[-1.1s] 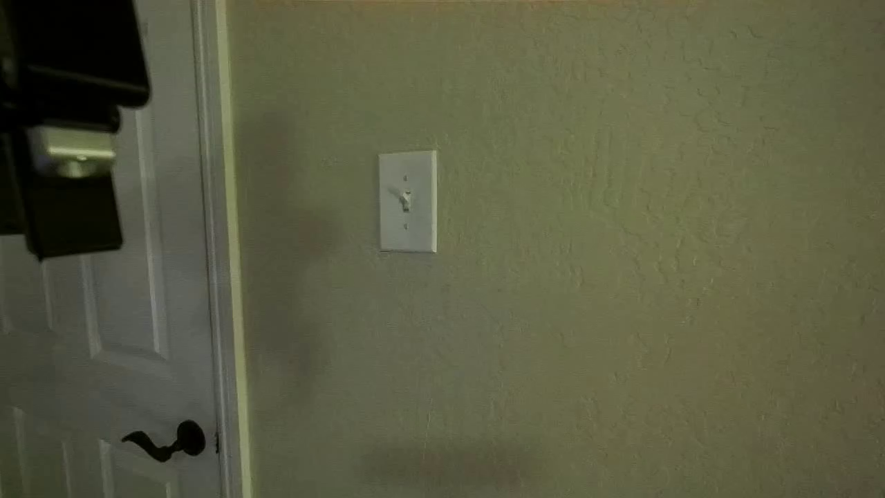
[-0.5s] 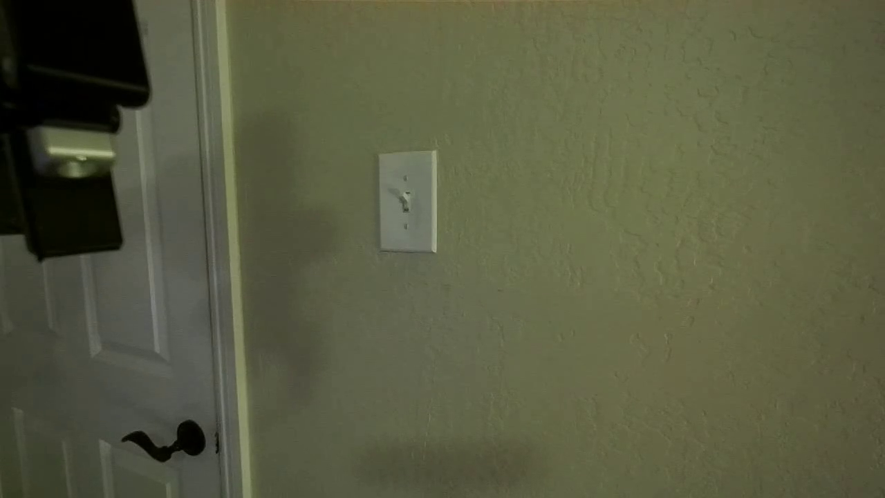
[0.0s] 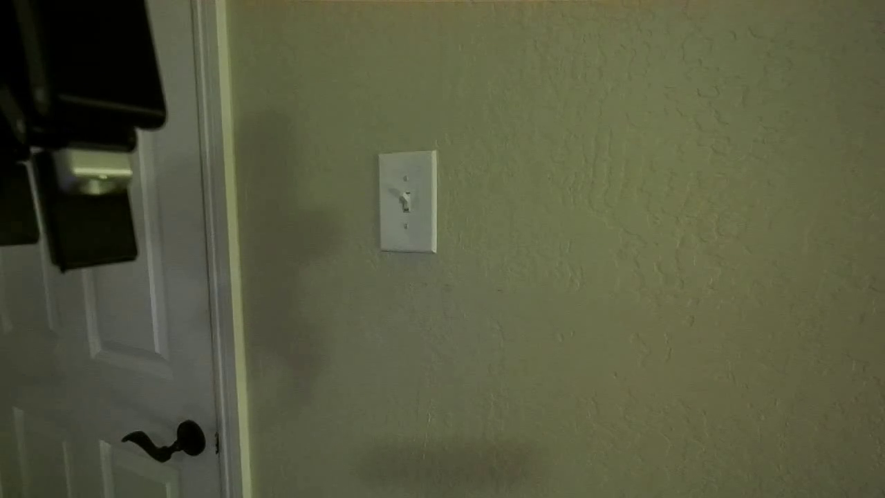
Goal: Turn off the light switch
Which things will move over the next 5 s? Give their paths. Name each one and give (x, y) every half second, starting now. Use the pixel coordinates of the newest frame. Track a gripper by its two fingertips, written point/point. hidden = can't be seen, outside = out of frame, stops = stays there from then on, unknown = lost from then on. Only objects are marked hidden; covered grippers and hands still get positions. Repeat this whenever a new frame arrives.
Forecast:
gripper: (88, 258)/(3, 242) (279, 296)/(183, 289) (369, 260)/(286, 259) (376, 254)/(294, 254) (378, 260)/(299, 262) (397, 238)/(337, 243) (406, 192)/(384, 196) (398, 171)/(395, 172) (405, 181)/(401, 182) (407, 184)/(403, 184) (410, 196)/(405, 197)

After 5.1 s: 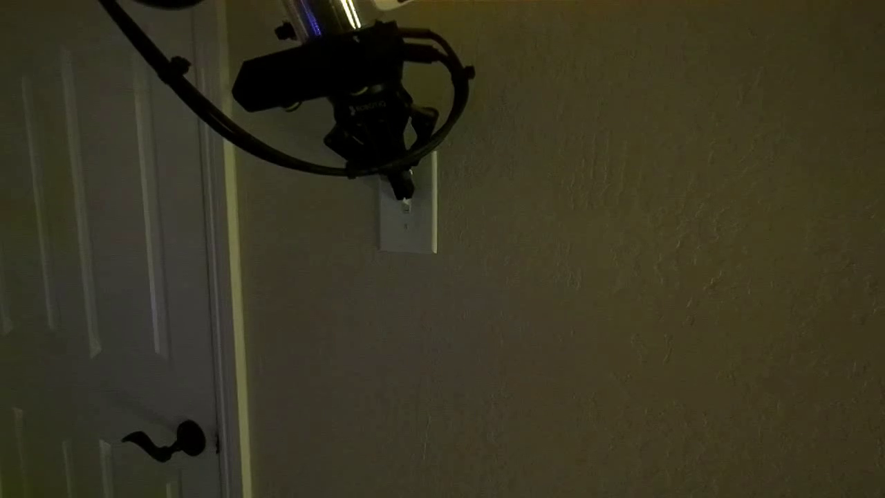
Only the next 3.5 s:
gripper: (410, 197)/(405, 197) (405, 206)/(401, 207) (400, 216)/(396, 217) (364, 261)/(359, 261) (314, 288)/(308, 287) (322, 291)/(296, 288) (331, 293)/(287, 287) (346, 294)/(271, 284)

